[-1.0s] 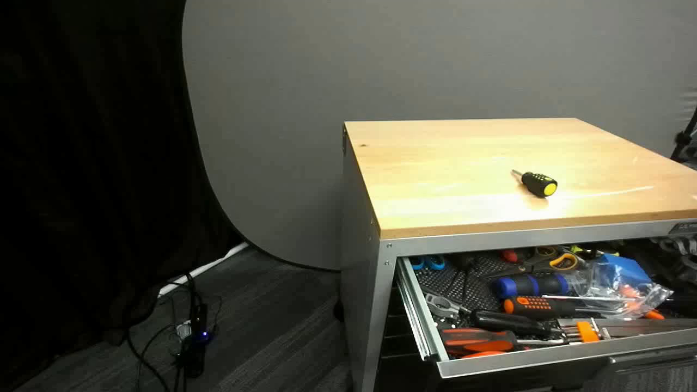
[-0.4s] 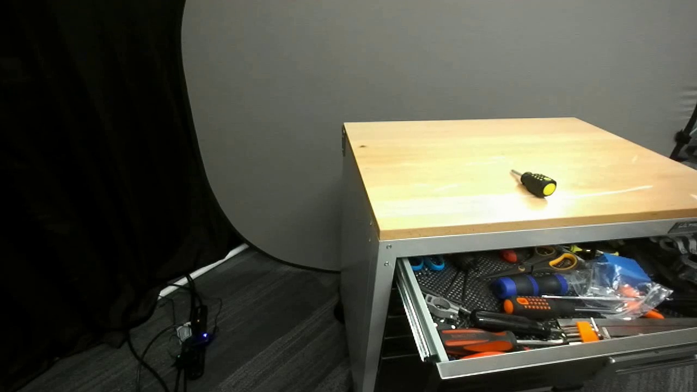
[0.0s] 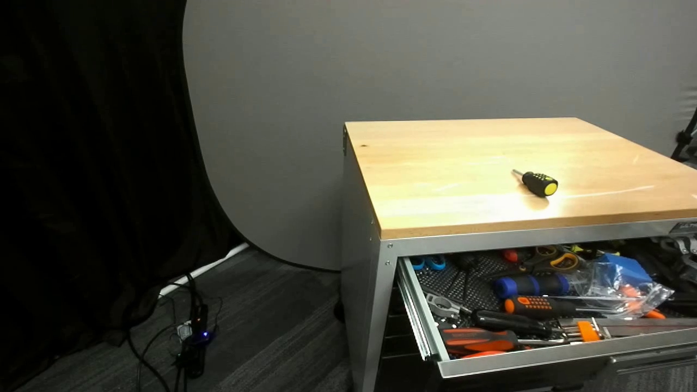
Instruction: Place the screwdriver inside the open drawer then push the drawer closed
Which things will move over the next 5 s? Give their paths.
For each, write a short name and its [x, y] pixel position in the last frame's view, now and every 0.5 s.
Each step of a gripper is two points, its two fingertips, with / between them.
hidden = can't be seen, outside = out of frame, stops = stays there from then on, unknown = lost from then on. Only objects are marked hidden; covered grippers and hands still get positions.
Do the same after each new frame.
black and yellow stubby screwdriver: [537, 183] [537, 183] [537, 183] [537, 183] [583, 193] [640, 220] [659, 252] [639, 281] [622, 305] [616, 299] [590, 272]
metal tool drawer: [562, 306] [562, 306] [562, 306] [562, 306] [562, 306] [562, 306] [562, 306] [562, 306] [562, 306] [559, 301] [544, 279]
gripper: outside [627, 181]/[579, 183] [577, 179]/[535, 179] [553, 187]/[528, 187] [573, 195]/[557, 195] [681, 235]/[659, 234] [688, 268]/[661, 267] outside/[668, 295] outside outside [663, 334]/[661, 334]

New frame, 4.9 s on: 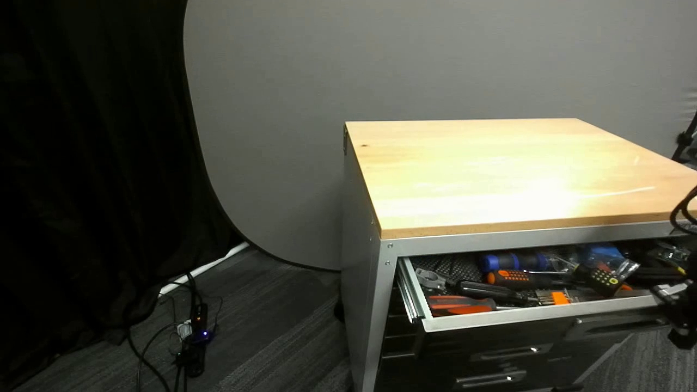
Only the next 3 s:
black and yellow stubby screwdriver: [594, 278] [580, 258] hidden hidden hidden hidden hidden
metal tool drawer: [547, 283] [536, 269] [528, 258] [524, 252] stops
gripper: [681, 345]/[680, 345] [621, 305]/[618, 305] [596, 283]/[593, 282] [579, 276]/[576, 274] [573, 270]/[570, 268] [618, 297]/[584, 288] [691, 270]/[632, 274]

